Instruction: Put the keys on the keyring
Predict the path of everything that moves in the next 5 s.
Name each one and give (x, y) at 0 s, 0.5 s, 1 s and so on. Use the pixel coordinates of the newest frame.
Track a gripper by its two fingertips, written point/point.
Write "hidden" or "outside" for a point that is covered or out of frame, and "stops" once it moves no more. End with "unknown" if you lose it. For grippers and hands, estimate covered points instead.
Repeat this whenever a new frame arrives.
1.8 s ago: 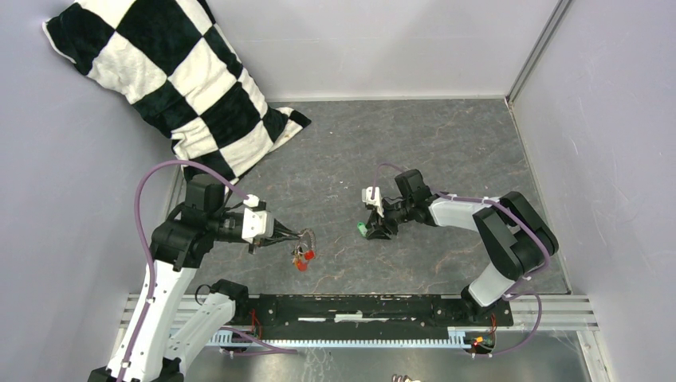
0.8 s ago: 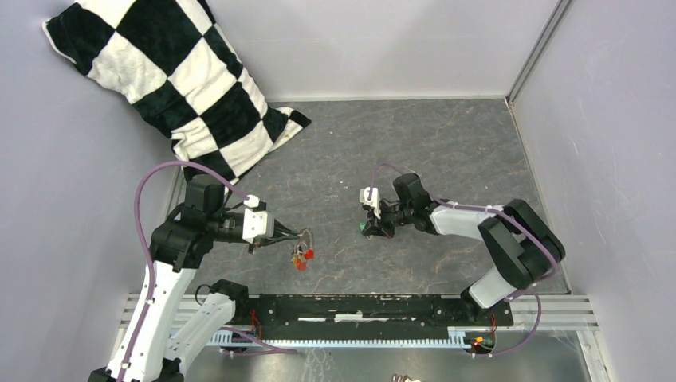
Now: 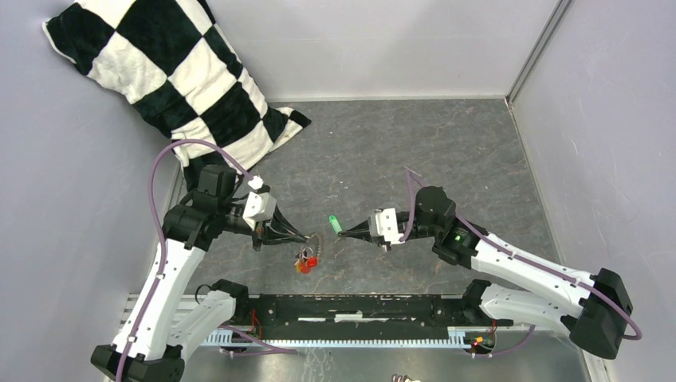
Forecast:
keyring with red-tagged keys: (307, 255) (307, 261) (306, 265) stops
green-tagged key: (337, 229) (326, 232) (316, 235) (305, 241) (304, 242) (303, 245) (301, 249) (301, 251) (300, 248) (309, 249) (312, 246)
robot's left gripper: (306, 240)/(306, 240) (304, 245)/(304, 245) (303, 250)/(303, 250) stops
robot's right gripper: (339, 234)/(339, 234) (336, 231)/(336, 231) (317, 245)/(317, 245) (309, 250)/(309, 250) (308, 250)/(308, 250) (307, 250)/(307, 250) (306, 253)/(306, 253) (299, 254)/(299, 254) (295, 244)/(295, 244) (309, 247)/(309, 247) (311, 253)/(311, 253)

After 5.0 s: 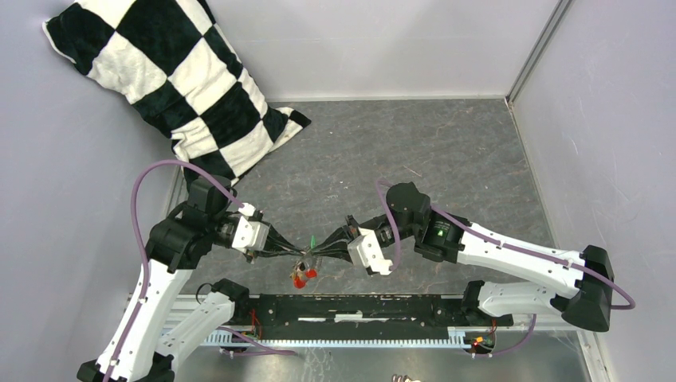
green-tagged key: (313, 246) (312, 247) (312, 247) (312, 246) (311, 246) (310, 247) (308, 248) (307, 247) (295, 243) (307, 240) (334, 227)
robot's right gripper: (311, 253)/(311, 253) (311, 255)/(311, 255) (309, 254)/(309, 254) (308, 255)/(308, 255) (306, 254)/(306, 254) (304, 255)/(304, 255) (303, 256)/(303, 256) (301, 252)/(301, 252) (289, 237)/(289, 237) (301, 235)/(301, 235) (327, 224)/(327, 224)

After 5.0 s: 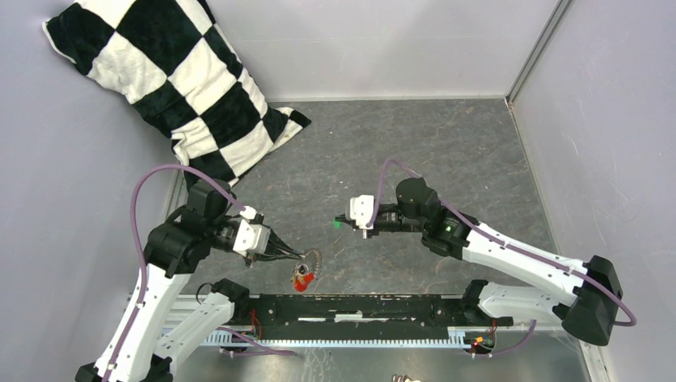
green-tagged key: (337, 226) (353, 248) (342, 245) (342, 245) (341, 246) (341, 246) (341, 247) (342, 248) (343, 245) (342, 243) (332, 251)
robot's right gripper: (335, 218)/(335, 218) (356, 237)/(356, 237) (346, 234)/(348, 225) (345, 233)/(348, 223) (345, 239)/(349, 228) (346, 238)/(351, 231) (344, 238)/(347, 234) (346, 238)/(347, 236) (347, 235)/(347, 235) (348, 236)/(348, 236) (335, 244)/(335, 244)

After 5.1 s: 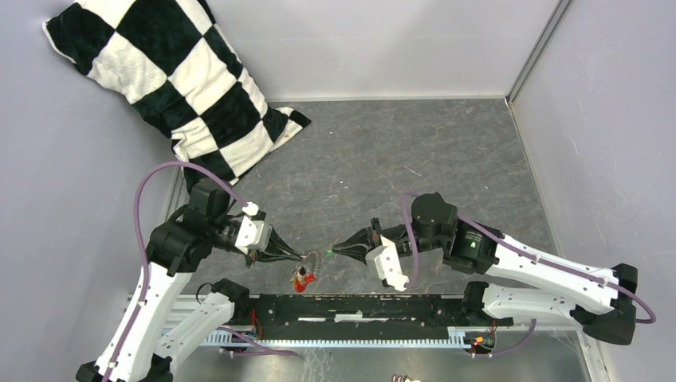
green-tagged key: (328, 254) (341, 261) (358, 258) (363, 256) stops
robot's right gripper: (332, 250)/(332, 250) (342, 257)/(342, 257) (361, 254)/(361, 254) (362, 252)/(364, 245) (354, 250)/(355, 239) (356, 251)/(352, 240) (358, 253)/(355, 244) (353, 248)/(350, 238) (354, 253)/(350, 244) (351, 251)/(349, 246) (351, 249)/(351, 249)

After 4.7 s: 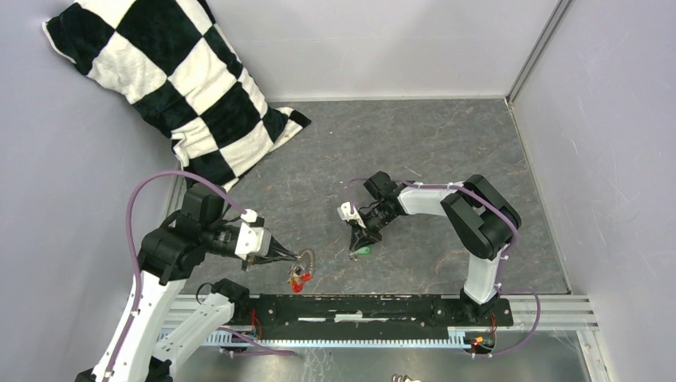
green-tagged key: (360, 252) (361, 251) (366, 248) (367, 247) (367, 247) (367, 247) (367, 247) (368, 247) (364, 247) (349, 249) (343, 235)
robot's right gripper: (351, 250)/(351, 249) (353, 246)/(353, 246) (360, 240)/(360, 240) (360, 244)/(361, 241) (357, 239)/(358, 225) (361, 247)/(358, 235) (361, 248)/(359, 239) (362, 244)/(361, 240) (362, 242)/(362, 242) (351, 246)/(351, 246) (340, 229)/(340, 229)

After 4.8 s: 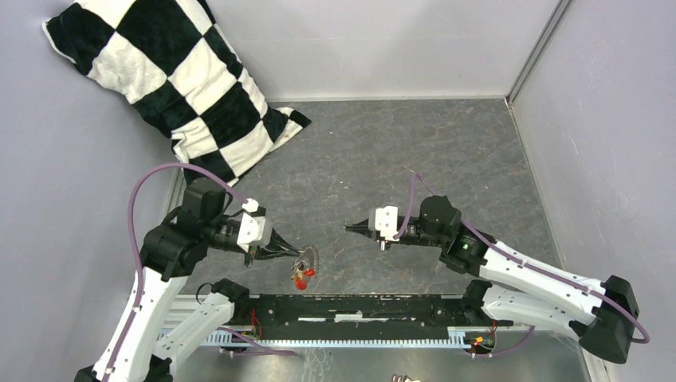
green-tagged key: (348, 229) (332, 248) (318, 261) (315, 260) (312, 263) stops
robot's right gripper: (345, 228)/(345, 228) (331, 247)/(331, 247) (321, 258)/(321, 258) (314, 255)/(314, 255) (312, 260)/(312, 260) (311, 262)/(311, 262) stops

